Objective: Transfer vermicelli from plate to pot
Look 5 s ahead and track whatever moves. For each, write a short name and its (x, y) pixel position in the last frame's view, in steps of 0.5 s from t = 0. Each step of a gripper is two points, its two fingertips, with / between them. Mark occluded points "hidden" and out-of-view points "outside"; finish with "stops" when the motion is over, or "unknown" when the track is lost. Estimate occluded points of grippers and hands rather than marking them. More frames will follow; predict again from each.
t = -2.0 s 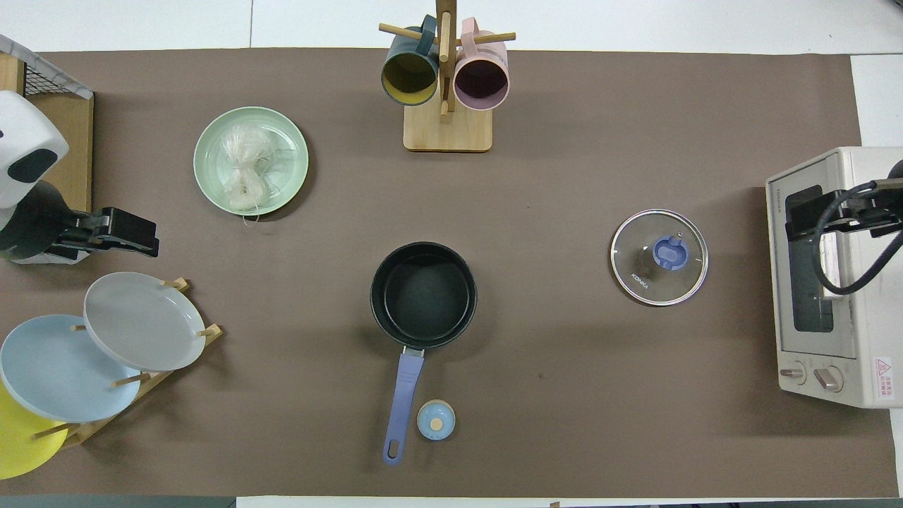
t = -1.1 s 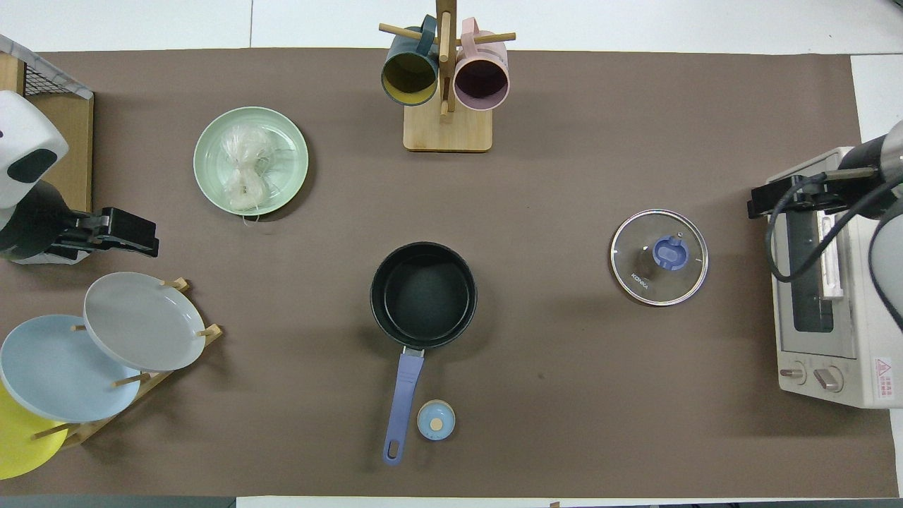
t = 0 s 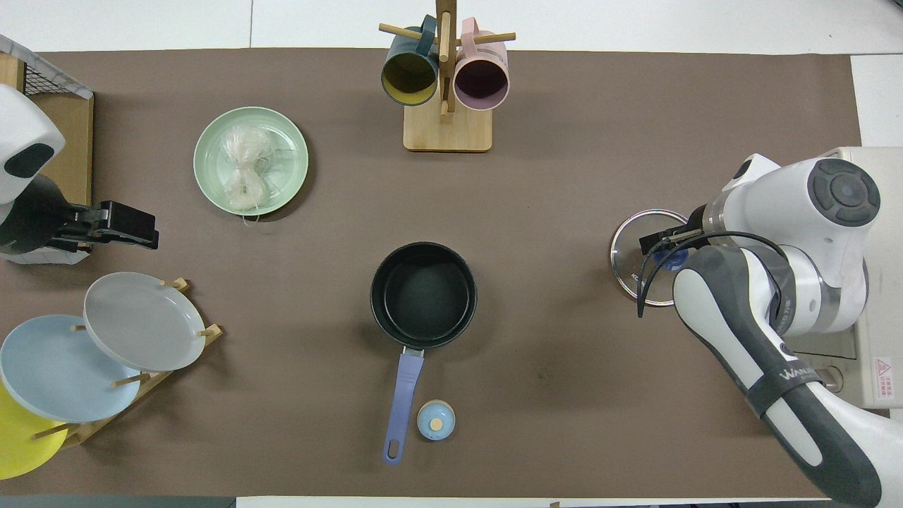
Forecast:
white vermicelli bundle: (247, 167) (247, 167) (247, 167) (247, 167) (247, 167) (245, 167) (269, 183) (338, 234) (433, 311) (429, 300) (425, 295)
glass lid with blue knob: (659, 257) (659, 257) (659, 257) (658, 256) (672, 236) (698, 226) (717, 221) (720, 224) (700, 225) (684, 223) (651, 224)
robot's left gripper: (149, 236)/(73, 239) (187, 201)/(120, 205) (224, 183)/(165, 185) (257, 169)/(208, 163) (263, 163)/(216, 151) (252, 164)/(234, 159) (246, 163)/(233, 163) (406, 268)/(390, 269) (432, 301)/(418, 302) (434, 287)/(413, 289) (289, 214)/(227, 218)
robot's right gripper: (697, 234)/(647, 247) (689, 241)/(642, 258) (686, 242)/(643, 258) (679, 244)/(648, 255) (695, 220)/(661, 232) (721, 205)/(683, 220) (761, 198)/(718, 215) (748, 201)/(705, 218) (732, 204)/(688, 220) (719, 203)/(675, 218) (685, 206)/(639, 218)

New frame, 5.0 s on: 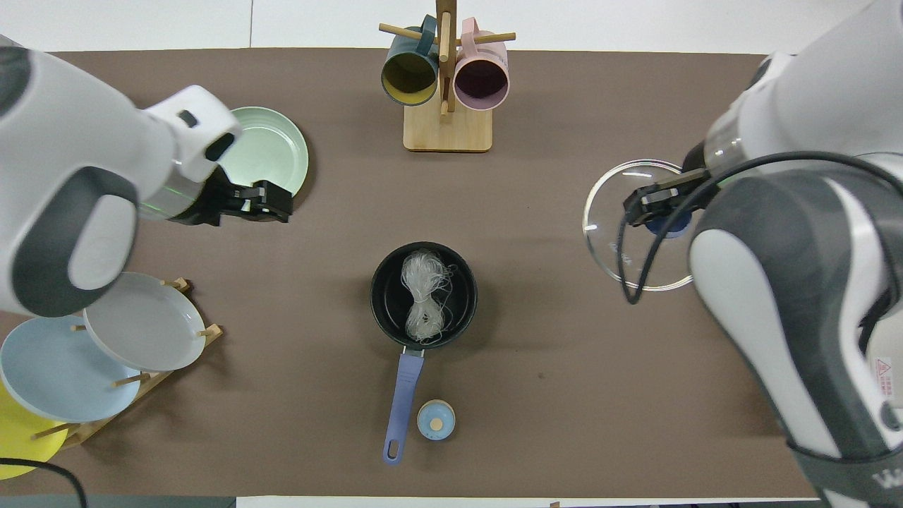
glass lid with blue knob: (650, 224) (497, 258) hidden hidden hidden hidden (423, 292) stops
robot's left gripper: (287, 213)/(225, 217) (190, 230)/(117, 236) (182, 252)/(106, 257) (163, 251)/(86, 258) (163, 250)/(86, 258) (162, 249)/(85, 258) (161, 241)/(84, 248) (155, 239)/(78, 246) stops
robot's right gripper: (684, 206)/(638, 218) (484, 254)/(439, 255) (455, 276)/(414, 277) (443, 289)/(404, 289) (442, 295)/(404, 295) (441, 292)/(402, 292) (442, 290)/(404, 290) (443, 287)/(404, 288) (446, 286)/(402, 287) (506, 247)/(444, 245) (734, 217)/(656, 212)

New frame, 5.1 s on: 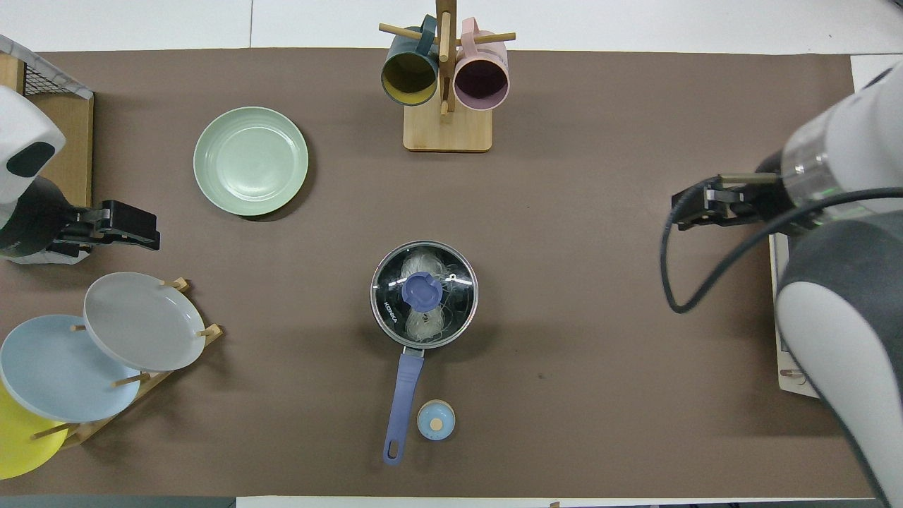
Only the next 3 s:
robot's right gripper: (763, 223)/(682, 220) (821, 233)/(741, 236) (840, 230)/(759, 234) (864, 230)/(783, 231) (861, 232)/(781, 234) (874, 233)/(794, 234) unknown

